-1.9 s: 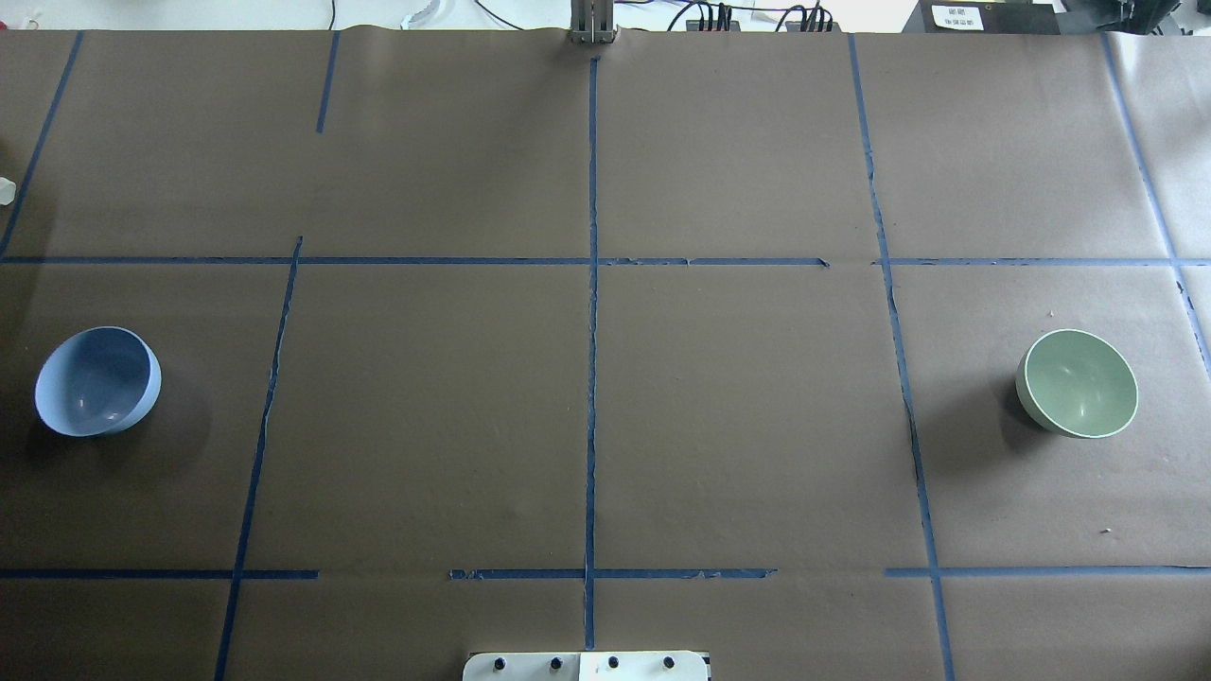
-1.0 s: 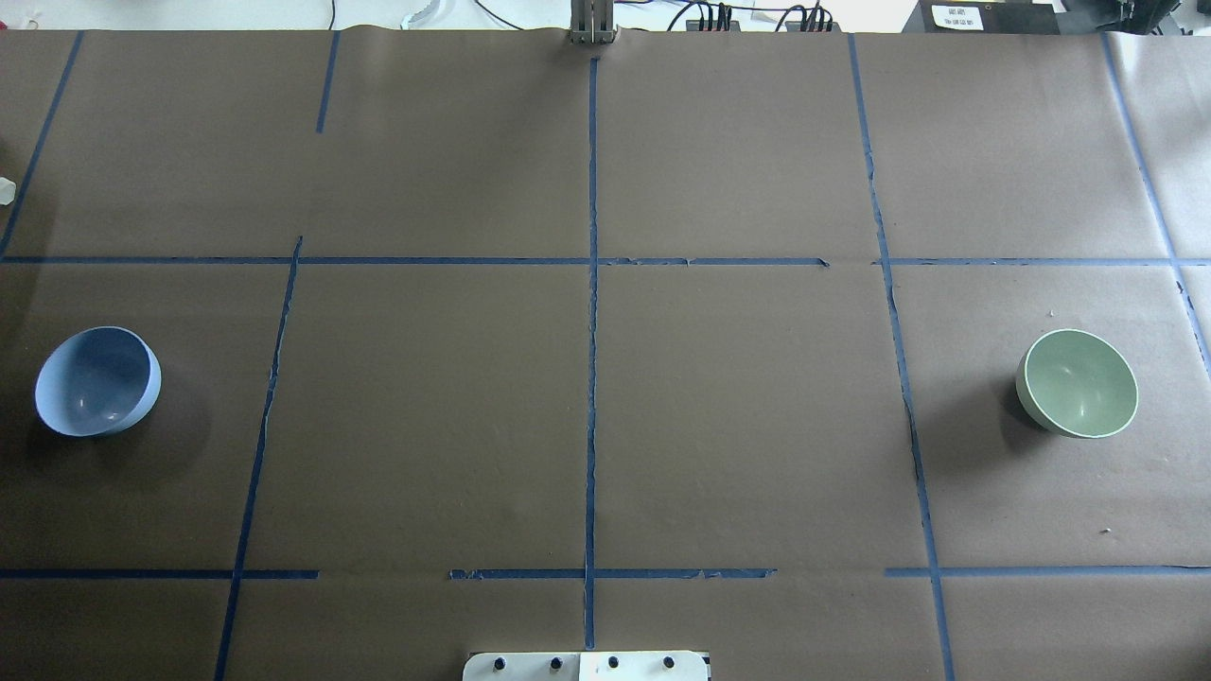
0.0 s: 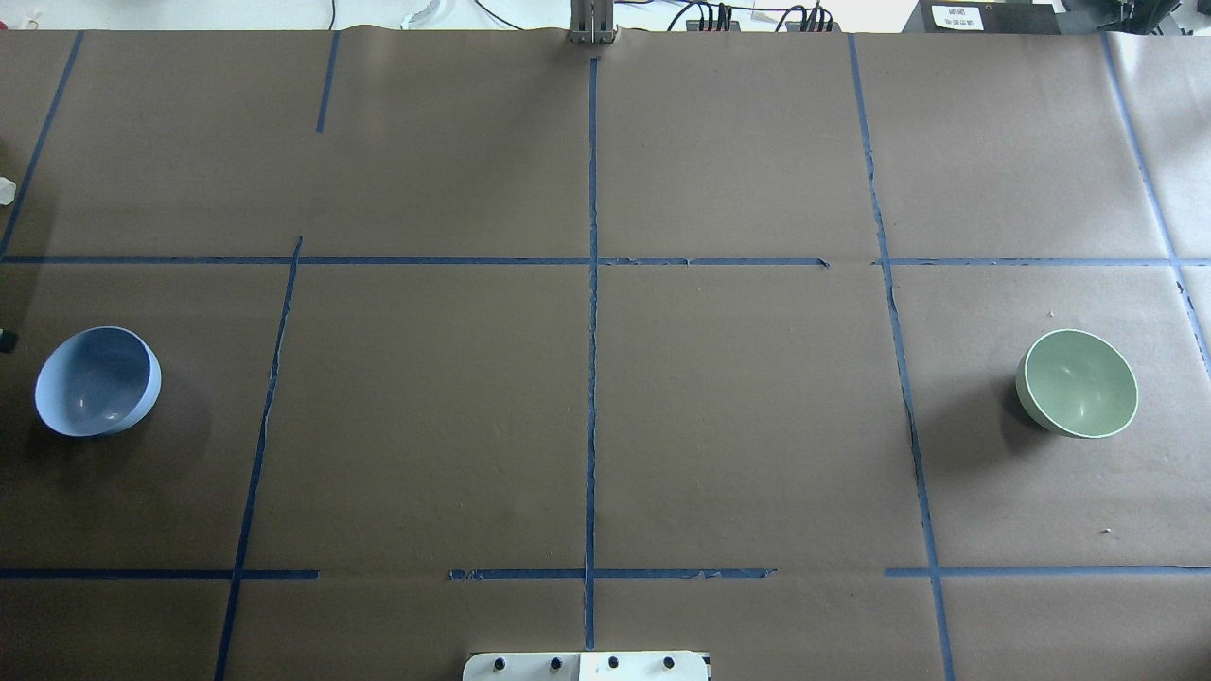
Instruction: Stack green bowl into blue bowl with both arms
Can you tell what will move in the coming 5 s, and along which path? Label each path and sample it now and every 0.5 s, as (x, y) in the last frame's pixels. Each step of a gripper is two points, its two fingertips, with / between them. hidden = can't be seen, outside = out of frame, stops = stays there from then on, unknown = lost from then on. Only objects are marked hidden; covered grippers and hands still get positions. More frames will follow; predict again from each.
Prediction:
blue bowl: (98, 382) (98, 382) (108, 377) (232, 300) (462, 298) (594, 363) (594, 371) stops
robot's left gripper: outside/(22, 345) (14, 375)/(79, 381) (64, 379)/(80, 381) (185, 314)/(189, 314) (426, 316)/(430, 315) (546, 382)/(550, 381) (548, 396)/(552, 395) (492, 376)/(542, 368) (232, 272)/(311, 285) outside outside
robot's right gripper: outside outside outside outside outside outside outside outside outside (1183, 312)/outside (1162, 341)/outside

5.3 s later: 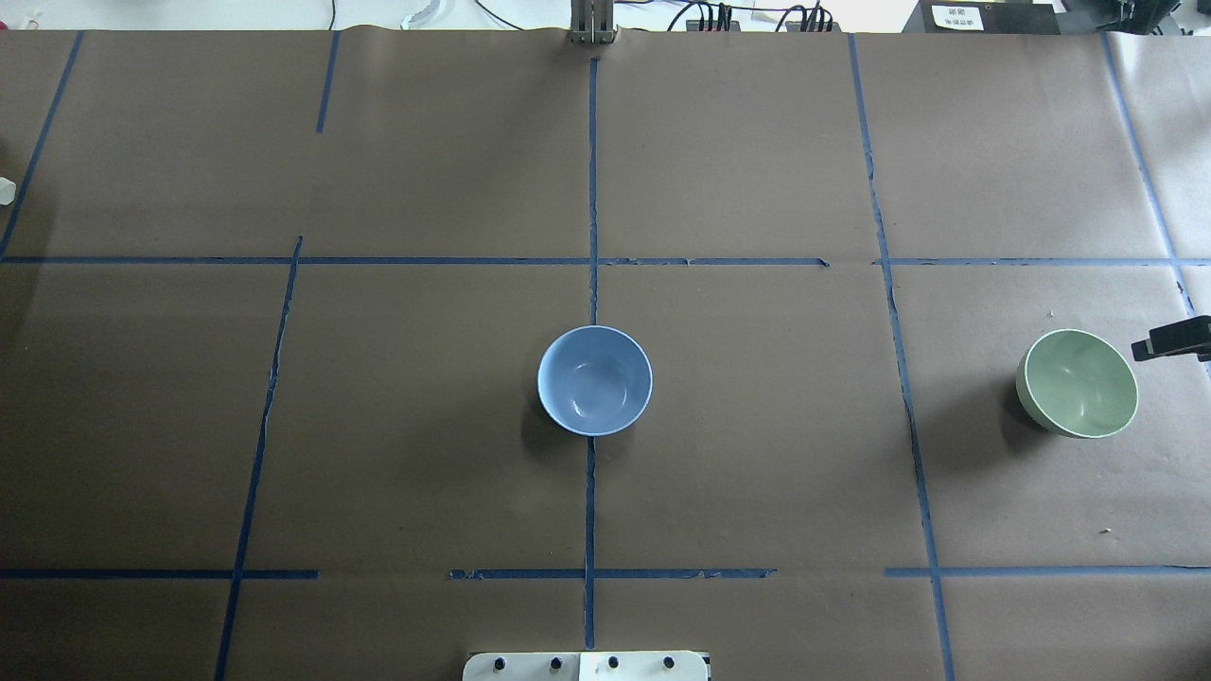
green bowl: (1077, 384) (1077, 384) (1072, 379) (969, 321) (765, 276) (630, 332) (598, 376) stops
robot's right gripper: (1133, 354)/(1193, 354) (1101, 381)/(1146, 381) (1113, 384)/(1119, 384) (1030, 325)/(1033, 325) (803, 284)/(806, 285) (664, 352)/(667, 353) (648, 393)/(651, 394) (646, 397)/(651, 398) (642, 342)/(682, 354) (800, 223)/(876, 227) (1087, 191)/(1161, 174)

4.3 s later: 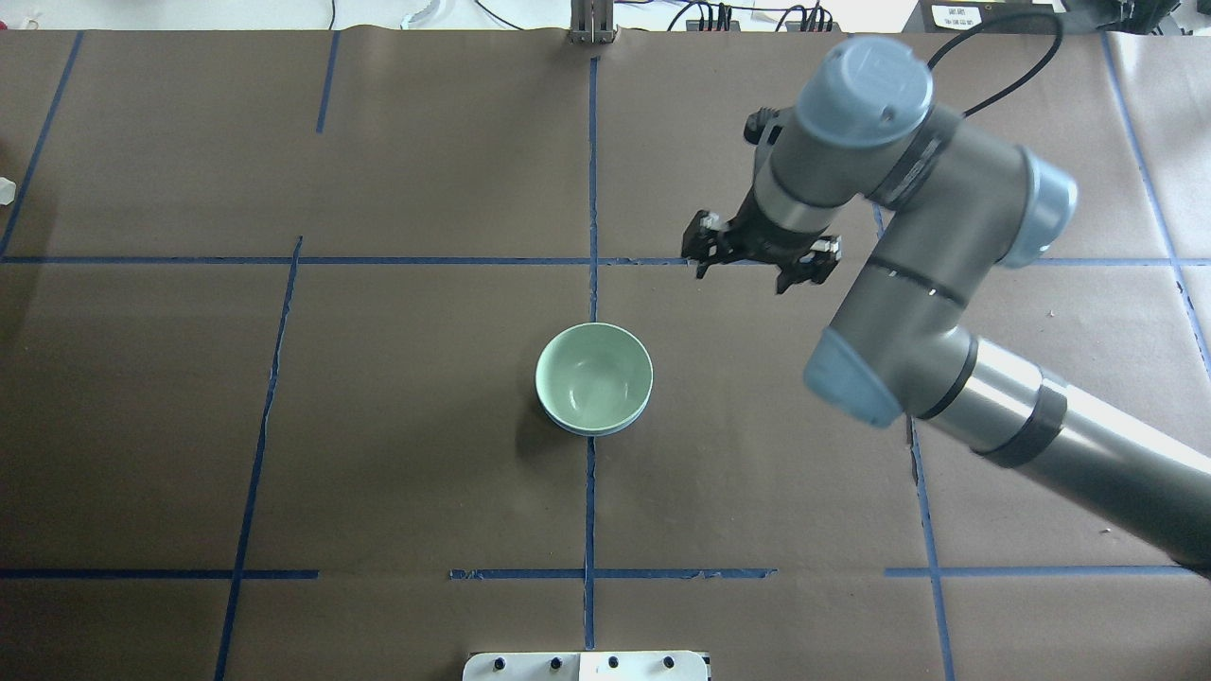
robot's right gripper: (703, 275)/(773, 288) (965, 183)/(1041, 175) outside outside outside outside outside stops

